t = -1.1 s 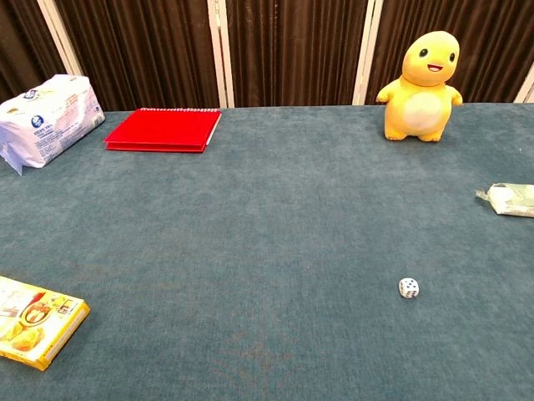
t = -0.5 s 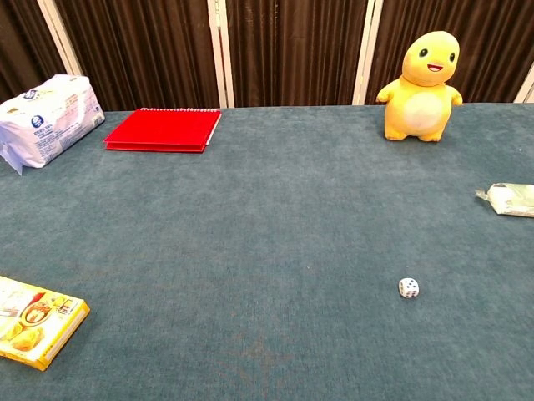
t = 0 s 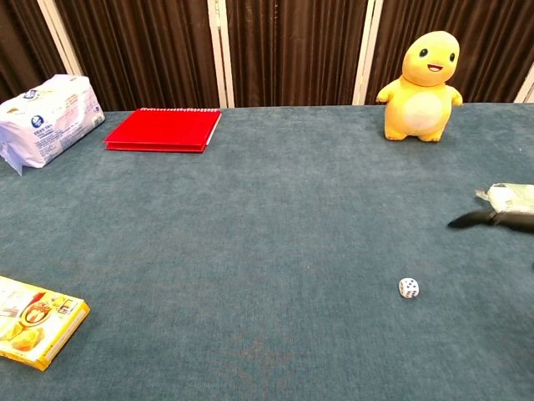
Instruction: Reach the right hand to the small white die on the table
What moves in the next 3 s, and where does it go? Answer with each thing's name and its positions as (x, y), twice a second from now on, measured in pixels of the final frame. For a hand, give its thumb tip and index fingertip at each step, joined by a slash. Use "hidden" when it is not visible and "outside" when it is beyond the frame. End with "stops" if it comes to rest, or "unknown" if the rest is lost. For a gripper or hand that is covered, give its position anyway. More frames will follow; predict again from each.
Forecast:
small white die: (409, 288) (409, 288) (409, 288) (409, 288) (411, 287) (421, 286) (421, 286)
right robot hand: (532, 265)/(448, 226) (492, 326)/(410, 270) (487, 323)/(408, 270) (487, 333)/(409, 281) (493, 336)/(412, 280) (516, 312)/(438, 258) (532, 188)/(491, 150)

